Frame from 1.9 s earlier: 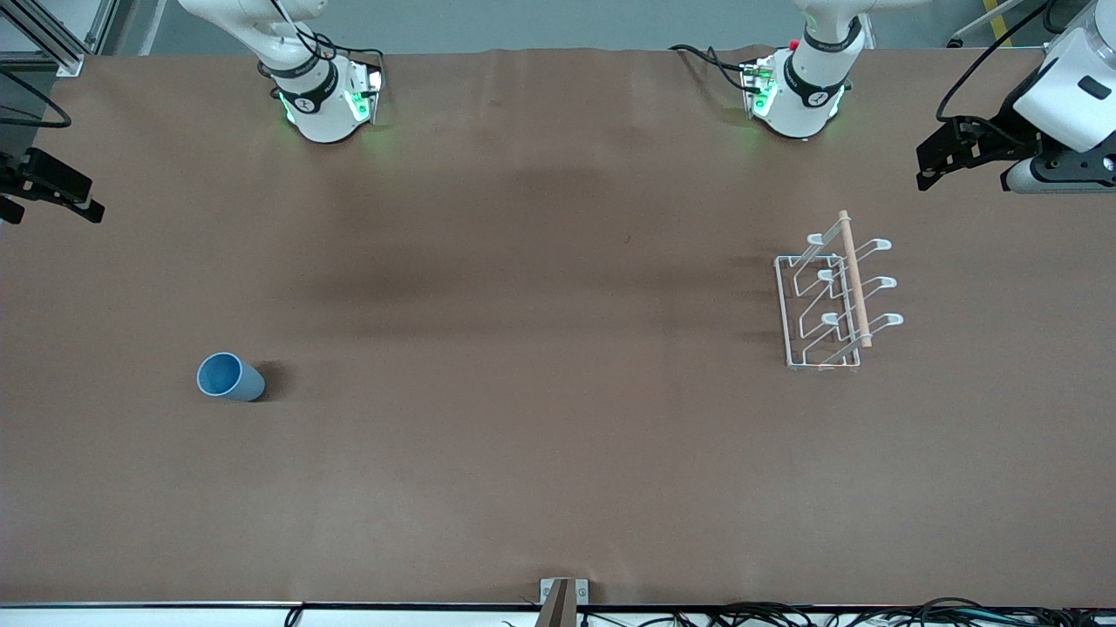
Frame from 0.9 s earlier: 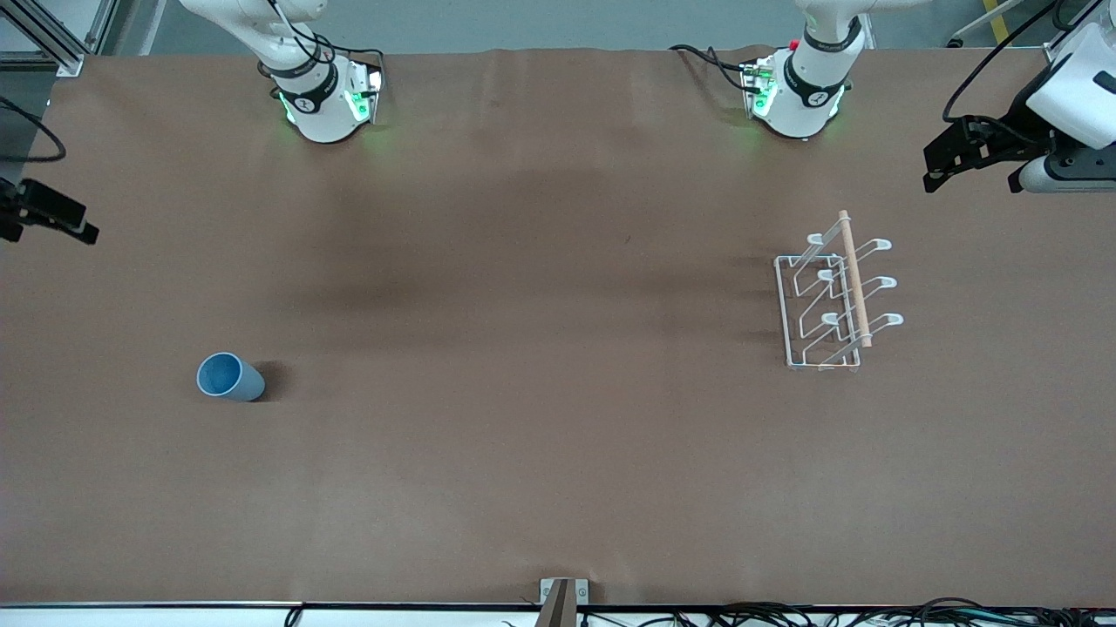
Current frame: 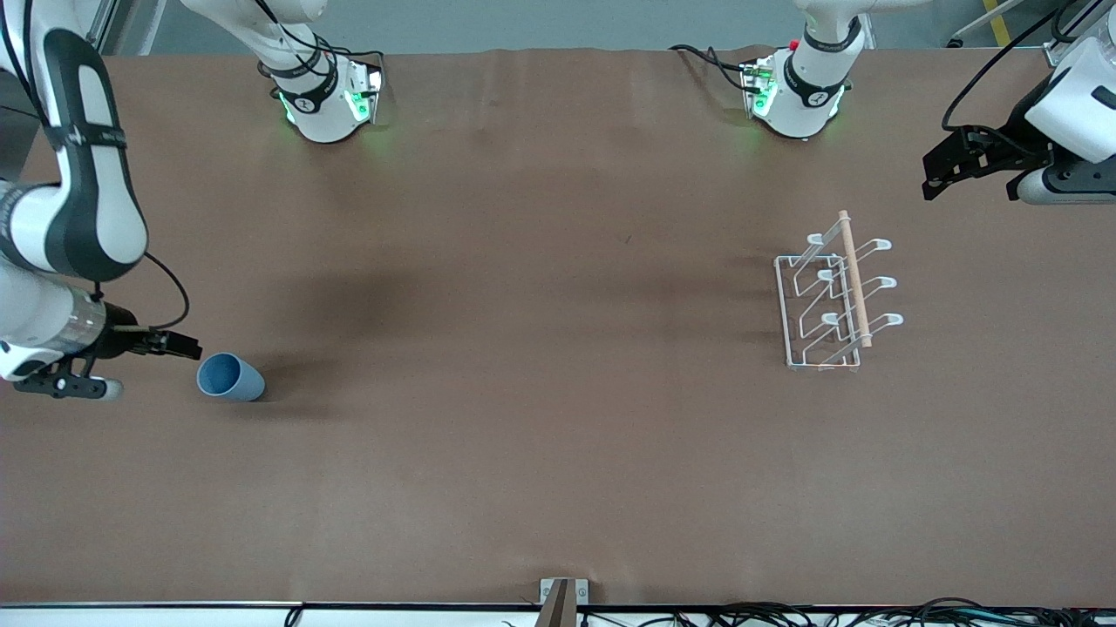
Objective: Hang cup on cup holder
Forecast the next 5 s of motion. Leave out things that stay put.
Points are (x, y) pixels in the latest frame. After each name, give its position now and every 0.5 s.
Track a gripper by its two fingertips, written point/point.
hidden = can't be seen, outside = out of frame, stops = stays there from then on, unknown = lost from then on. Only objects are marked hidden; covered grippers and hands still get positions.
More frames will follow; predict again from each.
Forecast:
blue cup: (230, 376) (230, 376) (232, 378) (232, 377) (208, 364) (289, 329) (397, 290) (505, 251) (534, 221) (537, 197) (528, 202)
robot's left gripper: (928, 194)/(1005, 194) (926, 194)/(1004, 194) (921, 193)/(999, 194) (918, 193)/(996, 194) (918, 192)/(996, 194) (917, 192)/(995, 194) (897, 190)/(973, 195) (722, 158)/(789, 184) (609, 93)/(668, 134) (569, 116)/(622, 163) (548, 156)/(593, 207)
robot's right gripper: (143, 347)/(193, 352) (170, 366)/(215, 372) (190, 371)/(226, 376) (213, 374)/(216, 375) (181, 368)/(183, 368) (274, 328)/(276, 328) (406, 294)/(407, 293) (503, 251)/(503, 250) (538, 244)/(539, 243) (526, 199)/(526, 198) (516, 208)/(517, 207)

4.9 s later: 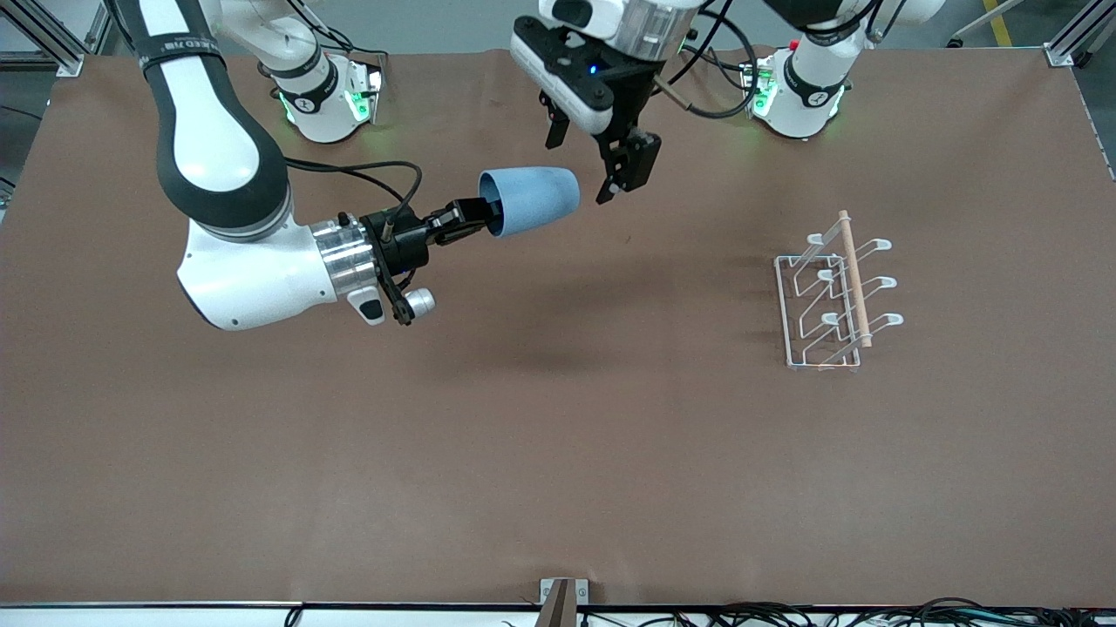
blue cup: (528, 200) (527, 206) (527, 210) (526, 213) (527, 218) (570, 244) (648, 272) (733, 298) (799, 313) (847, 315) (860, 317)
robot's left gripper: (553, 149)/(600, 200) (532, 166)/(574, 217) (525, 185)/(563, 237) (525, 199)/(555, 243) (527, 205)/(554, 244) (555, 219)/(583, 257) (655, 248)/(685, 282) (735, 274)/(762, 306) (845, 299)/(868, 337) (885, 298)/(897, 339) (878, 291)/(885, 332)
robot's right gripper: (517, 204)/(518, 203) (516, 209)/(518, 209) (516, 214)/(517, 213) (516, 216)/(517, 215) (515, 217)/(518, 215) (466, 257)/(495, 245) (322, 299)/(373, 293) (192, 322)/(251, 327) (74, 280)/(140, 290) outside/(68, 257) (2, 227)/(73, 236)

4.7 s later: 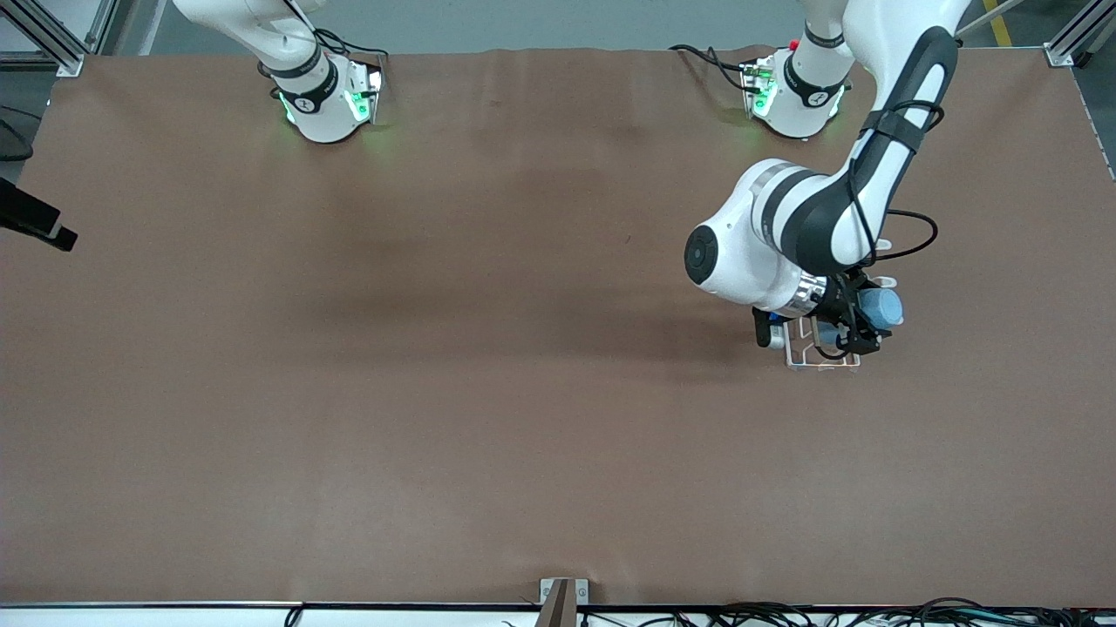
blue cup: (861, 315) (858, 318) (855, 320) (849, 323) (824, 328) (813, 333) stops
robot's left gripper: (880, 294)/(889, 334) (877, 294)/(882, 334) (875, 296)/(879, 336) (872, 303)/(875, 343) (859, 295)/(867, 342) (850, 295)/(876, 336) (823, 301)/(881, 316) (850, 318)/(922, 314) (885, 295)/(964, 284) (908, 246)/(985, 236) (911, 215)/(985, 208)
robot's right gripper: outside/(69, 243) (3, 215)/(75, 223) (12, 198)/(84, 206) (19, 194)/(94, 202) (19, 198)/(93, 205) (16, 198)/(90, 204) (22, 205)/(95, 212) (25, 210)/(97, 216) stops

